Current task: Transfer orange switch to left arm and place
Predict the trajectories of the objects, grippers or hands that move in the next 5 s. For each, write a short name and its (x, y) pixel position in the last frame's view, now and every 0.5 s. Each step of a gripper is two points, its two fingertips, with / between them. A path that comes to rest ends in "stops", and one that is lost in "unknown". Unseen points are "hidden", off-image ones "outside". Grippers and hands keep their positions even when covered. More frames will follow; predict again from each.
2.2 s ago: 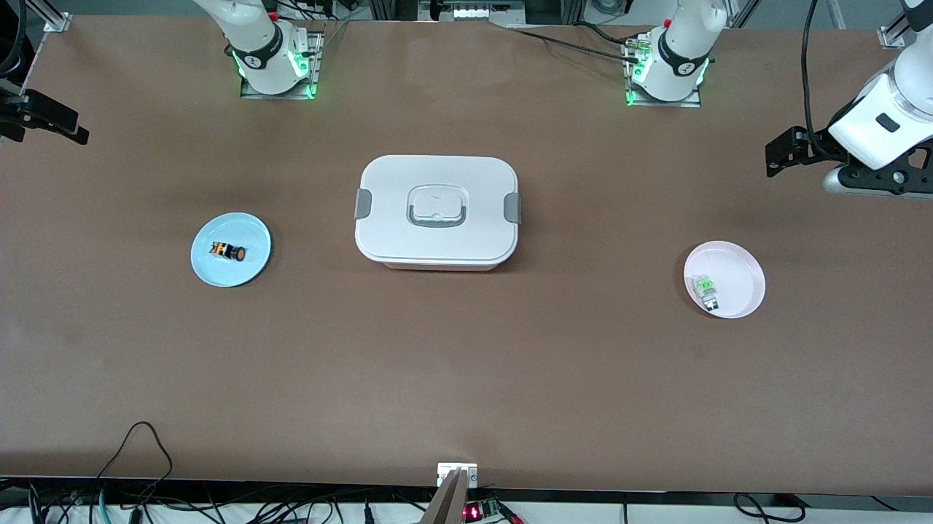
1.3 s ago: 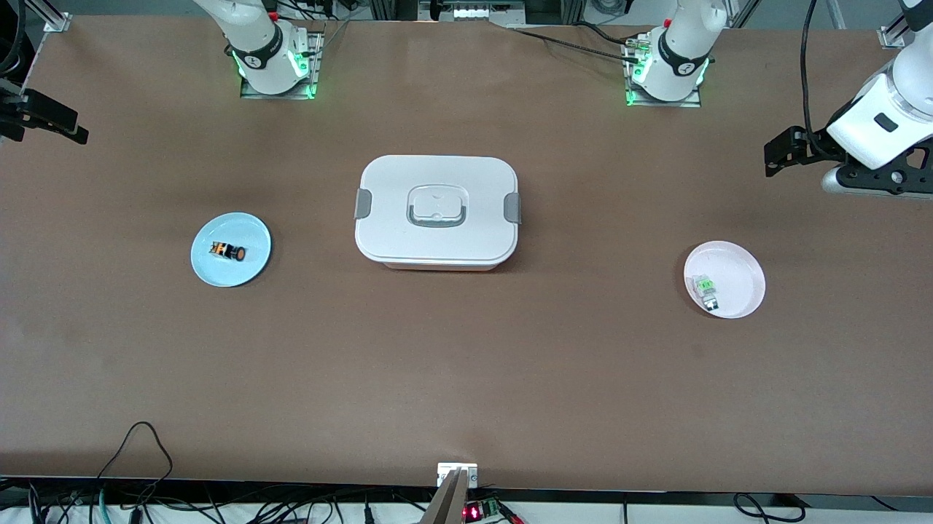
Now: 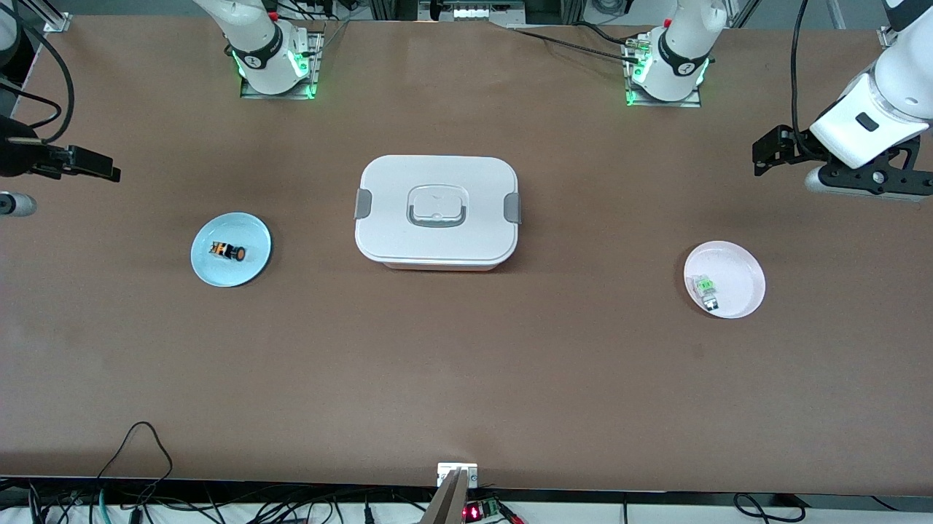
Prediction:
robot's right gripper: (63, 174)/(117, 177) (111, 221)/(158, 224) (150, 234)/(192, 235) (178, 239)/(218, 240) (193, 250)/(230, 251) (196, 255)/(233, 257) (201, 257)/(238, 259) (208, 257)/(244, 258) (211, 250)/(247, 252) stops

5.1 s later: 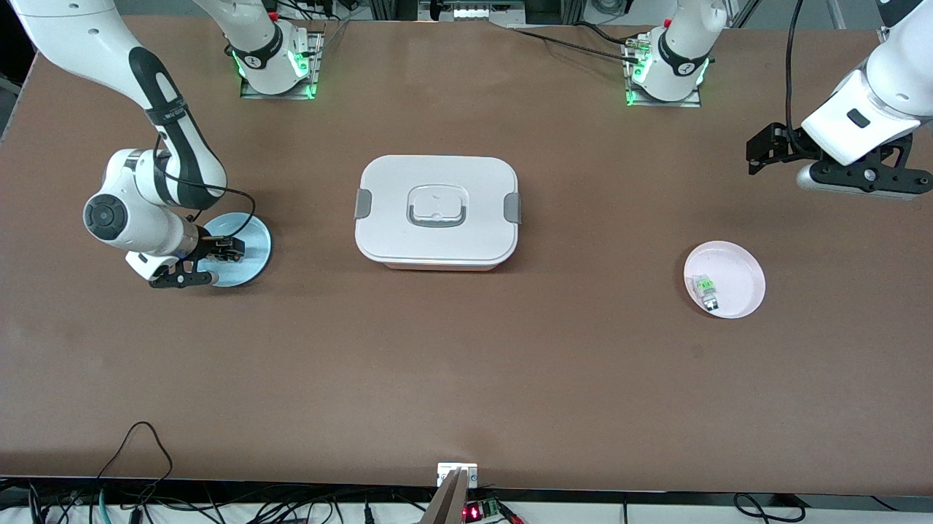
orange and black switch: (226, 249) (219, 243) (212, 238) (221, 242) (244, 247) (281, 240) (325, 228) (353, 223) (385, 208) (404, 199) (423, 191)
robot's left gripper: (753, 169)/(814, 176) (753, 169)/(814, 176) (753, 169)/(814, 176) (753, 169)/(814, 176) (753, 163)/(814, 169) (738, 143)/(789, 152) (726, 138)/(774, 149) (703, 122)/(736, 136) (701, 130)/(720, 145) (695, 110)/(681, 139) (627, 178)/(605, 209)
robot's right gripper: (210, 254)/(239, 252) (199, 254)/(230, 251) (183, 255)/(219, 247) (195, 259)/(233, 241) (240, 263)/(272, 234) (275, 262)/(300, 226) (329, 251)/(343, 208) (351, 254)/(362, 212) (398, 229)/(405, 186) (409, 225)/(415, 183) (430, 215)/(435, 172)

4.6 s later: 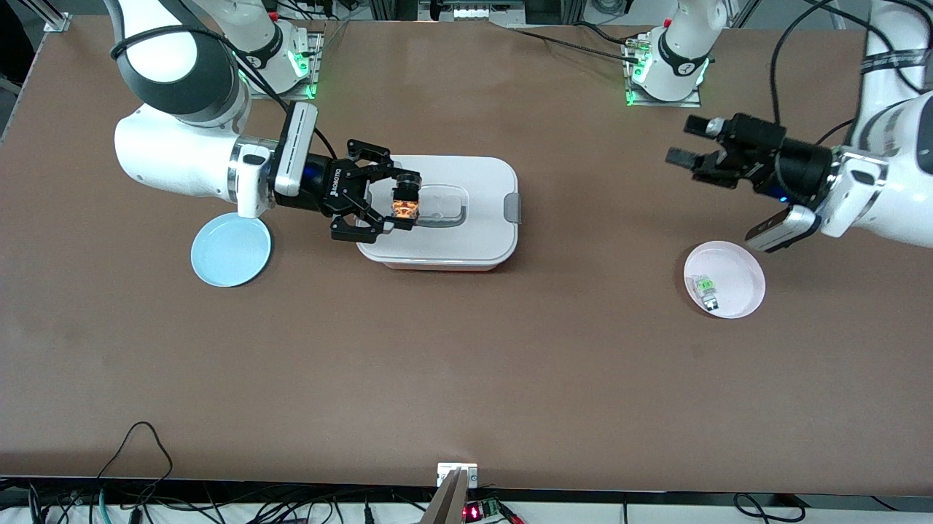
orange and black switch: (407, 198) (428, 190) (447, 191) (466, 192) (483, 194) (486, 195) (496, 199) (507, 202) (565, 209) (631, 214) hidden
robot's left gripper: (685, 124)/(667, 153) (600, 186)/(581, 216) (522, 194)/(515, 222) (482, 185)/(481, 209) (475, 195)/(475, 205) (478, 197)/(478, 207) (485, 203)/(485, 212) (499, 208)/(501, 214) (553, 213)/(561, 218) (619, 215)/(631, 222) (669, 228)/(684, 235)
robot's right gripper: (413, 223)/(419, 181) (436, 213)/(441, 171) (466, 210)/(471, 169) (481, 213)/(487, 172) (489, 214)/(494, 173) (486, 218)/(493, 169) (481, 220)/(492, 167) (447, 243)/(464, 189) (401, 276)/(422, 224) (369, 287)/(385, 238) (320, 287)/(326, 240)

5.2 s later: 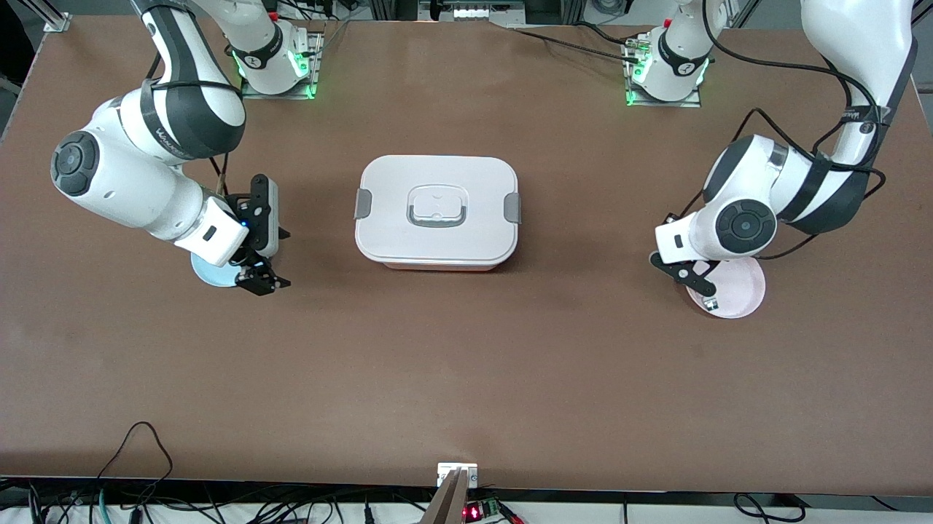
robot's left gripper: (680, 234)/(694, 241) (726, 257)/(737, 267) (737, 275)/(745, 287) (737, 278)/(742, 291) (730, 275)/(738, 295) (728, 254)/(744, 290) (766, 244)/(794, 278) (800, 211)/(843, 243) (788, 197)/(837, 225) (776, 170)/(835, 181) (765, 152)/(821, 156)
robot's right gripper: (288, 284)/(289, 239) (228, 287)/(232, 241) (196, 280)/(233, 246) (188, 246)/(234, 238) (98, 220)/(154, 222) (66, 214)/(122, 221) (73, 196)/(128, 201) (69, 193)/(125, 199) (41, 178)/(100, 185) (39, 173)/(96, 179) (35, 173)/(93, 179)

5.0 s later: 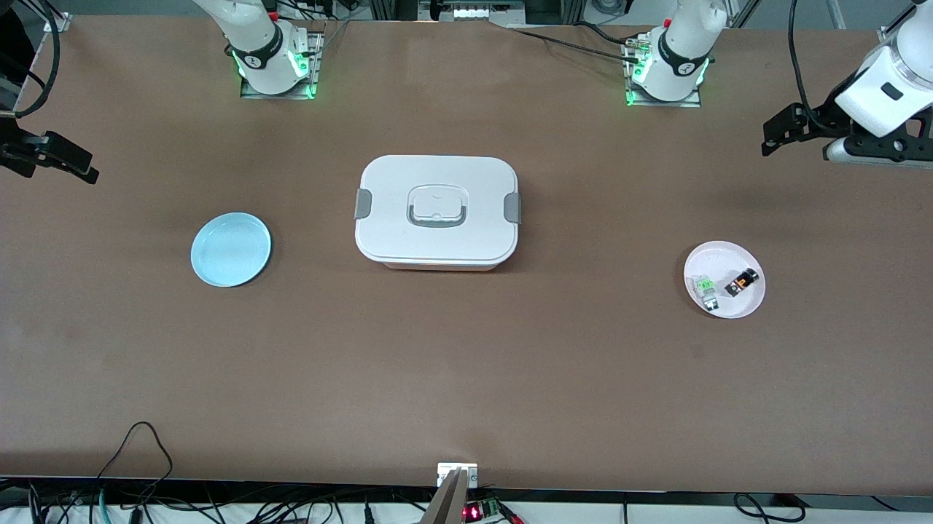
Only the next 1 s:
robot's left gripper: (766, 151)/(821, 155) (774, 164)/(831, 168) (778, 162)/(837, 167)

